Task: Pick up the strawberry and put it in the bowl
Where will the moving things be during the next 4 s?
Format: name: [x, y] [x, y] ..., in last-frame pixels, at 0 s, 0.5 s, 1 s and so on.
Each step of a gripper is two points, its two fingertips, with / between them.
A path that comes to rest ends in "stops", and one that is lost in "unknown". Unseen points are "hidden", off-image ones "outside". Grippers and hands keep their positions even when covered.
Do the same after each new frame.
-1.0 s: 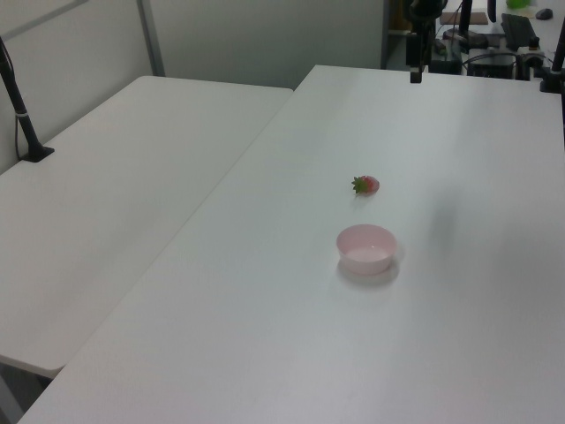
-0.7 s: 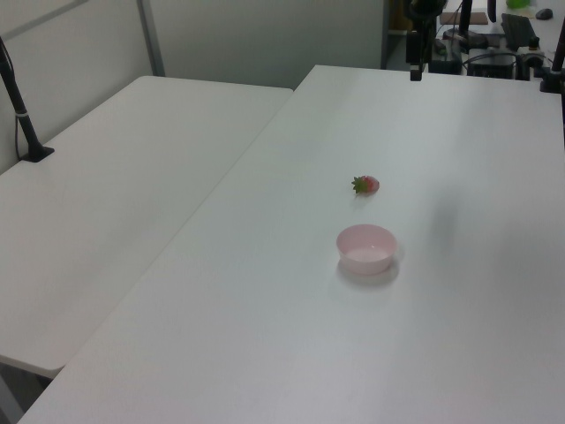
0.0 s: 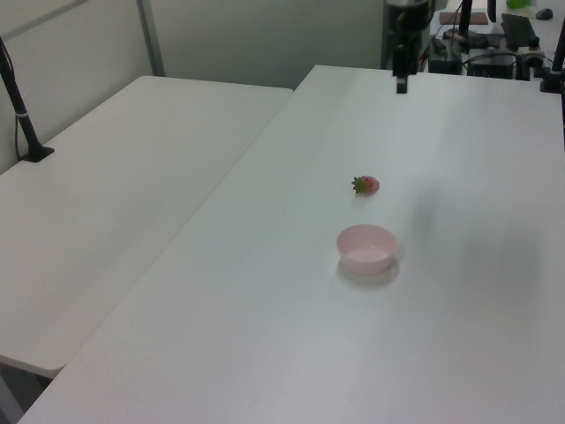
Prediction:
red strawberry: [365, 185] [365, 185] [365, 185] [365, 185] [365, 185] [362, 173] [357, 164] [352, 201] [355, 239]
gripper: [409, 77]/[400, 95] [358, 126]/[366, 145] [348, 163]/[367, 180] [355, 182]/[370, 196] [357, 186]/[367, 194] [354, 175]/[364, 184] [350, 158]/[358, 167] [339, 205]/[348, 217] [343, 222]/[357, 243]

